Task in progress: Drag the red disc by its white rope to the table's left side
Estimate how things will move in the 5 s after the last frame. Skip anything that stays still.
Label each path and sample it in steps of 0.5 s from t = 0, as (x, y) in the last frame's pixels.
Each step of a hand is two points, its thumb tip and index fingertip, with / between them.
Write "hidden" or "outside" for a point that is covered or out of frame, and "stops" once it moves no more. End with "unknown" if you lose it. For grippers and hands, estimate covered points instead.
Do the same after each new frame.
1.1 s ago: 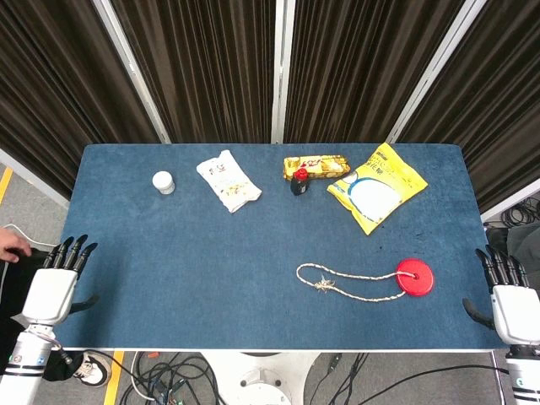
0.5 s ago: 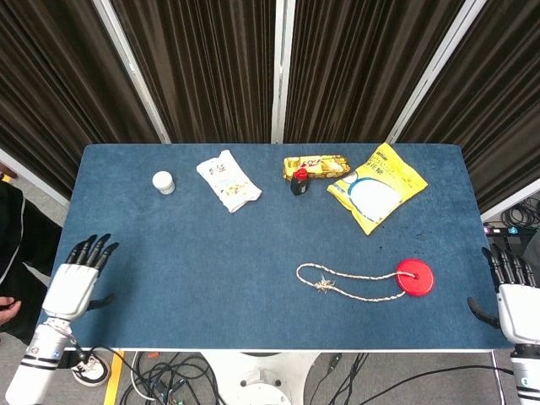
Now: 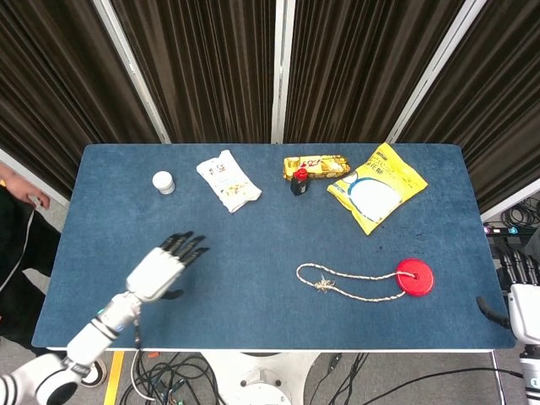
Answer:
red disc: (414, 277) (414, 277) (414, 277) (414, 277) (414, 277) (399, 278) (386, 277) (293, 263) (174, 236) stops
white rope: (351, 283) (351, 283) (351, 283) (351, 283) (351, 283) (334, 283) (317, 275) (228, 239) (110, 219) (124, 228) (168, 242)
left robot hand: (183, 292)/(208, 249) (263, 308)/(303, 278) (283, 308)/(325, 280) (289, 308)/(327, 283) (285, 305)/(320, 282) (278, 303)/(305, 279) (261, 286)/(270, 276) (175, 239)/(181, 225) (61, 223)/(59, 207) (94, 222)/(93, 212) (169, 245)/(176, 226)
right robot hand: (478, 297)/(495, 248) (484, 298)/(509, 249) (491, 296)/(514, 248) (494, 296)/(523, 249) (495, 296)/(524, 249) (495, 295)/(524, 249) (495, 295)/(523, 248) (494, 294)/(517, 247) (489, 294)/(511, 246) stops
human hand: (35, 205)/(46, 208) (20, 273)/(30, 267) (24, 235)/(31, 231) (10, 287)/(3, 298) (37, 209)/(44, 207) (10, 210)/(14, 208) outside (24, 277)/(28, 282) outside outside outside

